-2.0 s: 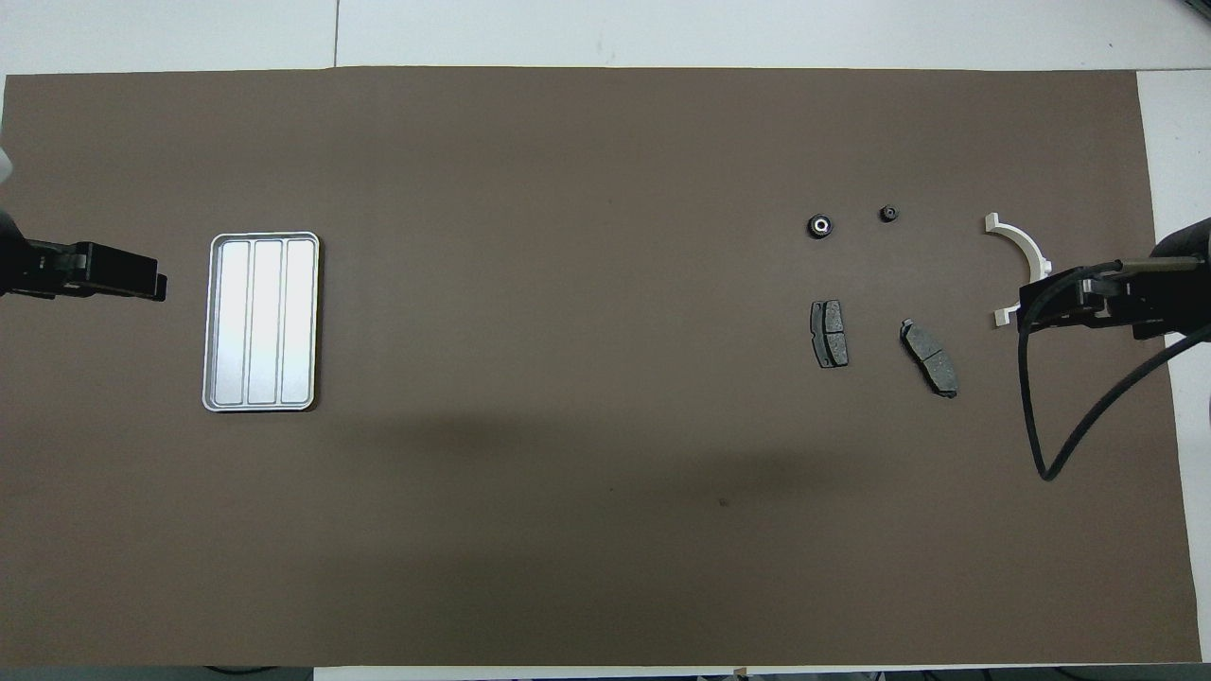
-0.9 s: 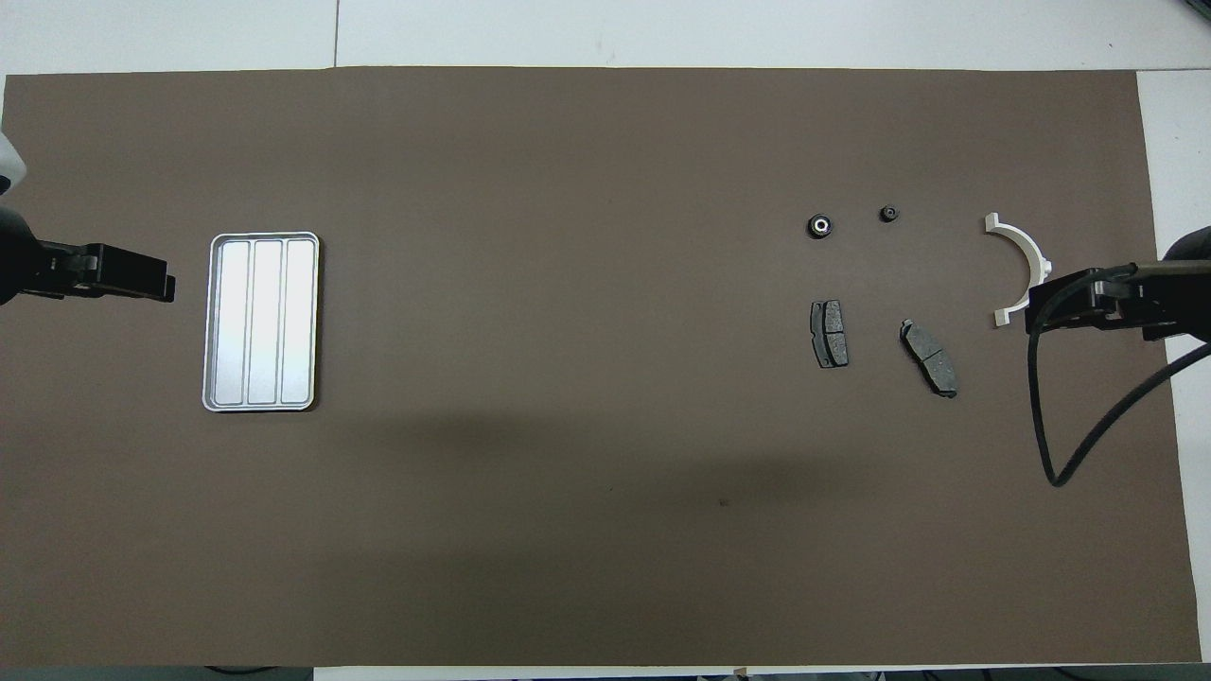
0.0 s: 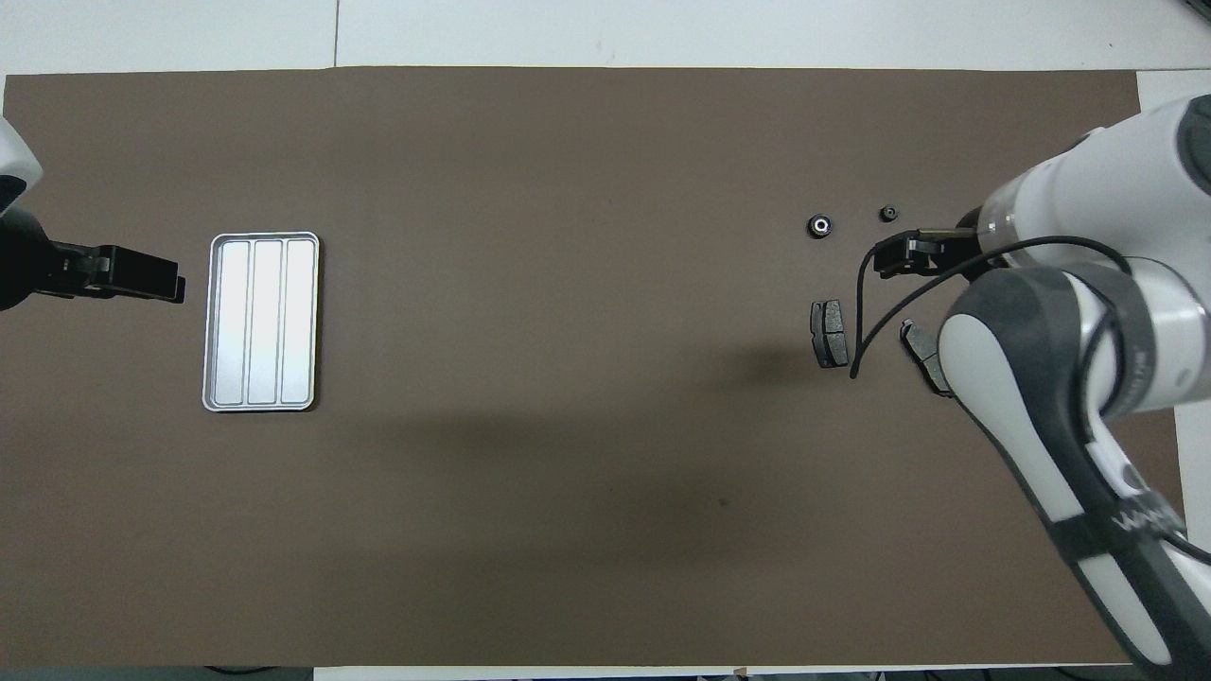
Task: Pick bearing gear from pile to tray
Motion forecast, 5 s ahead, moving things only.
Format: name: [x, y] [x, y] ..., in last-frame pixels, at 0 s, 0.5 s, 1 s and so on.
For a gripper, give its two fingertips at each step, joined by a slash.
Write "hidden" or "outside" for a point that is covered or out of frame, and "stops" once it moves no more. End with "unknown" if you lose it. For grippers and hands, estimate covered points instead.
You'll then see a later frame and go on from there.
robot's right gripper: [964, 274]/[882, 267] [890, 251]/[823, 240] [845, 242]/[785, 225] [842, 238]/[787, 221] [824, 226]/[801, 219] [826, 228]/[803, 221] [823, 246]/[796, 240] [656, 328]/[630, 314] [547, 376]/[525, 360] [556, 349]/[537, 334] [566, 344]/[548, 329]

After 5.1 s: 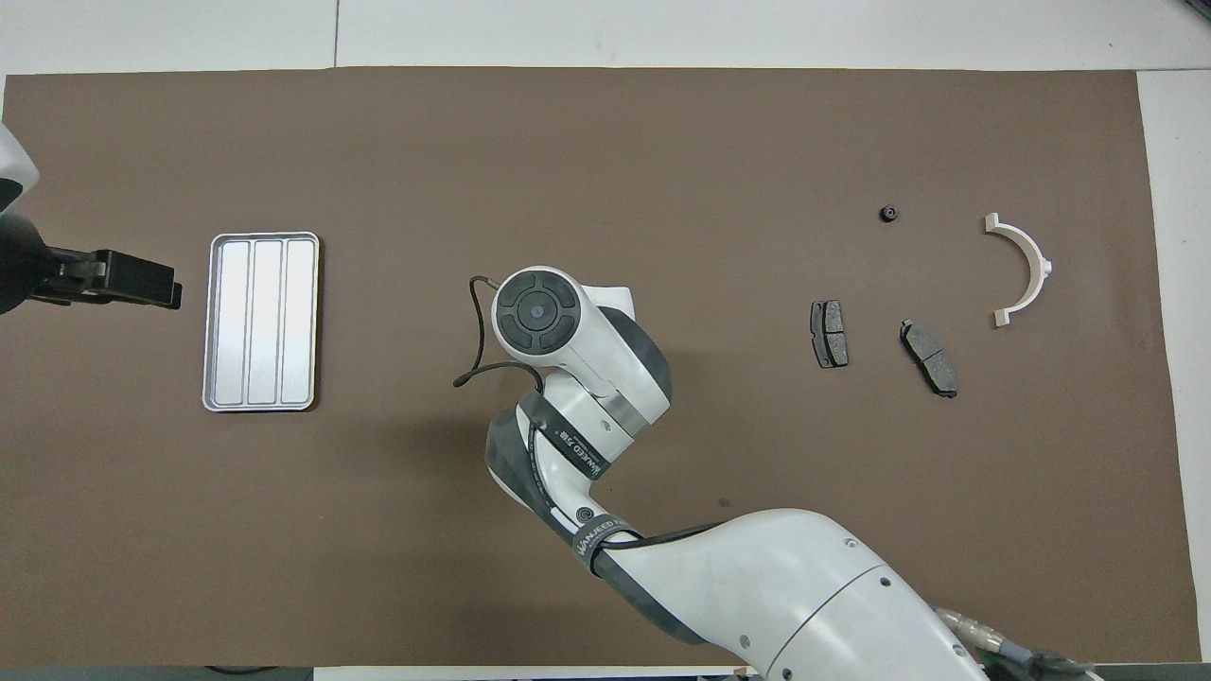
larger black bearing gear: hidden hidden [562, 335] hidden hidden hidden hidden hidden hidden [262, 311] [255, 347]
robot's left gripper: [169, 294]/[65, 292] [163, 298]/[57, 301] [430, 319]/[343, 333] [567, 325]/[498, 341] [587, 313]/[523, 330] [587, 328]/[524, 344] [588, 326]/[529, 342] [577, 326]/[549, 334] [524, 304]/[500, 311] [225, 312]/[195, 311] [253, 345]/[227, 342]
robot's right gripper: [569, 342]/[551, 326] [662, 308]/[604, 269] [855, 233]/[781, 216] [936, 227]/[868, 210] [930, 225]/[866, 208] [917, 219]/[858, 203] [894, 209]/[873, 203] [891, 210]/[875, 206] [905, 231]/[888, 227] [903, 247]/[882, 245] [693, 324]/[673, 315]

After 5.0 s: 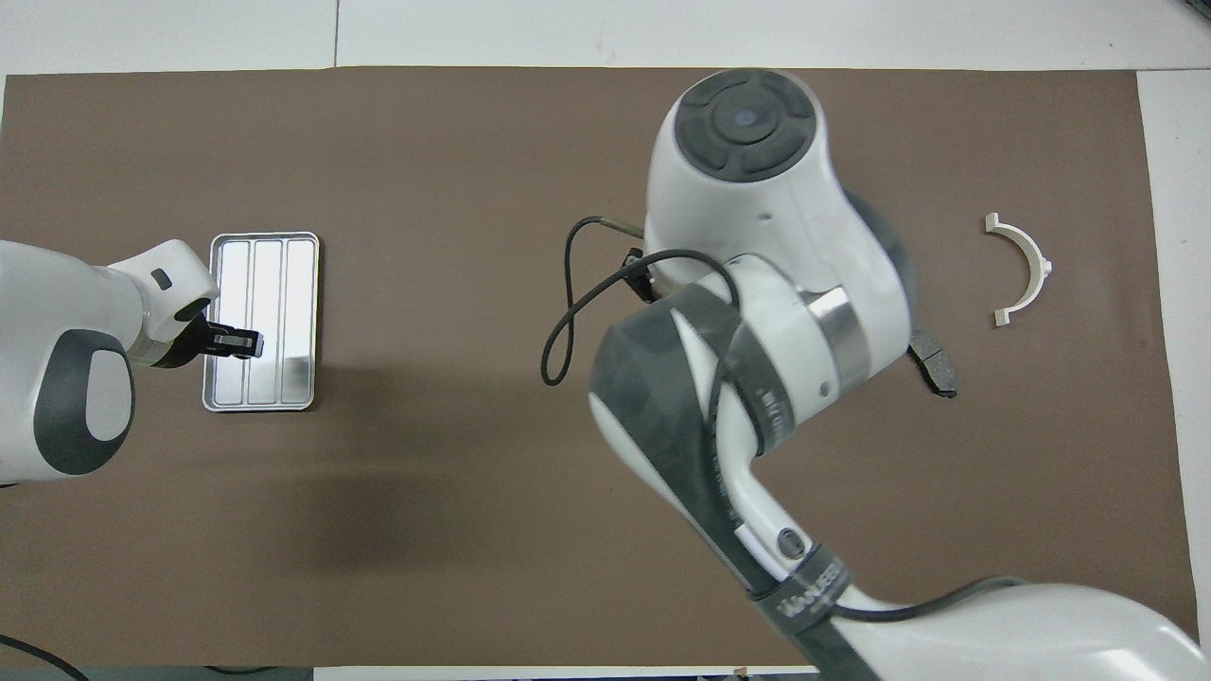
larger black bearing gear: [255, 346] [257, 367] [257, 376] [262, 378] [262, 374] [261, 373] hidden [261, 373] [261, 373] [261, 373] hidden
robot's left gripper: [252, 344]/[226, 341] [254, 363]/[230, 360] [258, 373]/[234, 369] [266, 371]/[243, 368] [276, 372]/[238, 366] [357, 336]/[285, 336] [539, 349]/[466, 359] [592, 334]/[526, 346] [588, 333]/[525, 346] [578, 342]/[533, 350] [539, 321]/[522, 324]
robot's right gripper: [703, 321]/[683, 312] [587, 363]/[572, 353] [571, 356]/[558, 346] [576, 352]/[555, 336] [611, 339]/[560, 298] [712, 272]/[650, 233] [858, 237]/[782, 216] [974, 221]/[894, 223] [1037, 230]/[948, 233] [1126, 302]/[1019, 306] [1125, 319]/[1019, 323]

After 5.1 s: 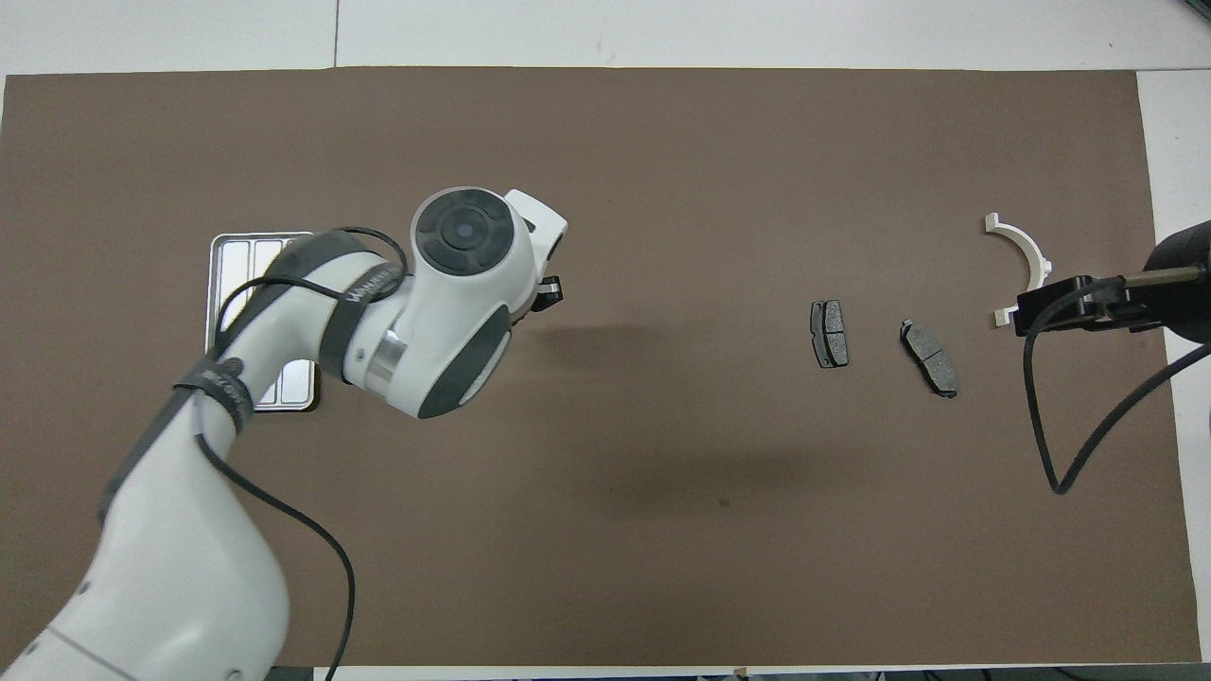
smaller black bearing gear: hidden [229, 303] [227, 301] [252, 294] [263, 299] stops
robot's left gripper: [510, 307]/[493, 311] [214, 299]/[193, 298] [233, 294]/[215, 292] [251, 286]/[234, 284] [263, 293]/[247, 291] [269, 295]/[250, 293] [202, 248]/[124, 244] [29, 251]/outside [117, 343]/[6, 352] [130, 344]/[20, 347] [147, 332]/[42, 335]

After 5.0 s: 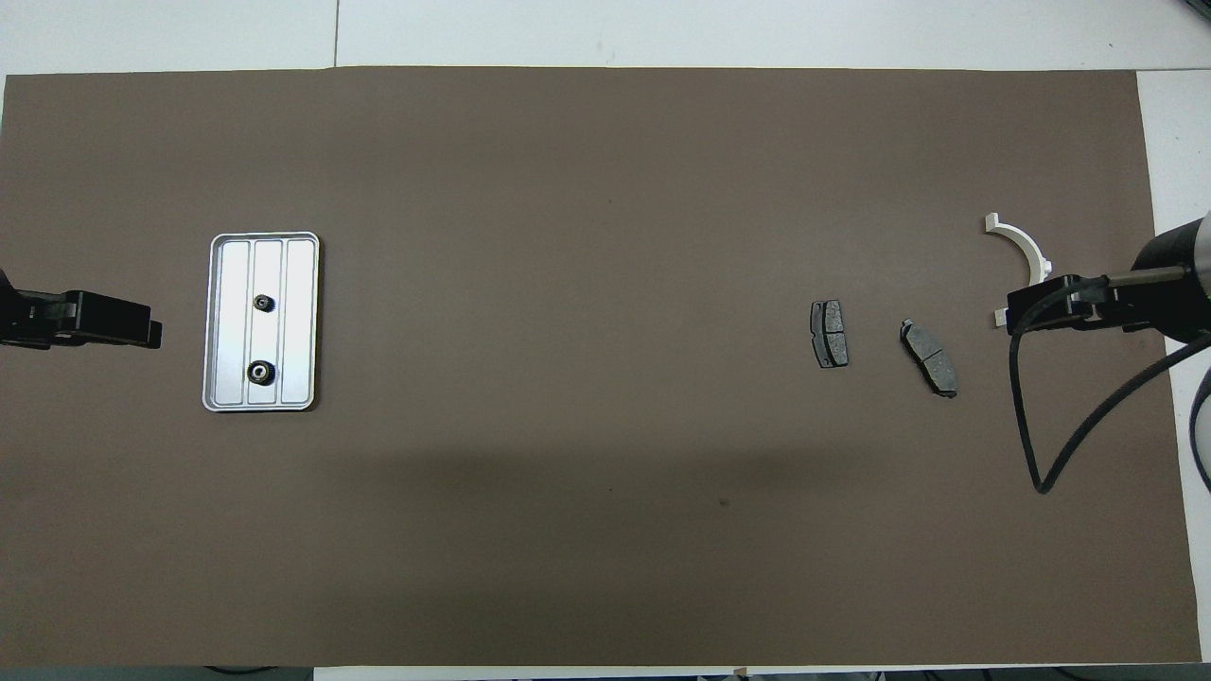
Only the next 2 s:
robot's left gripper: [148, 333]/[43, 336] [131, 330]/[22, 332] [117, 330]/[7, 334] [115, 330]/[3, 333] [112, 330]/outside

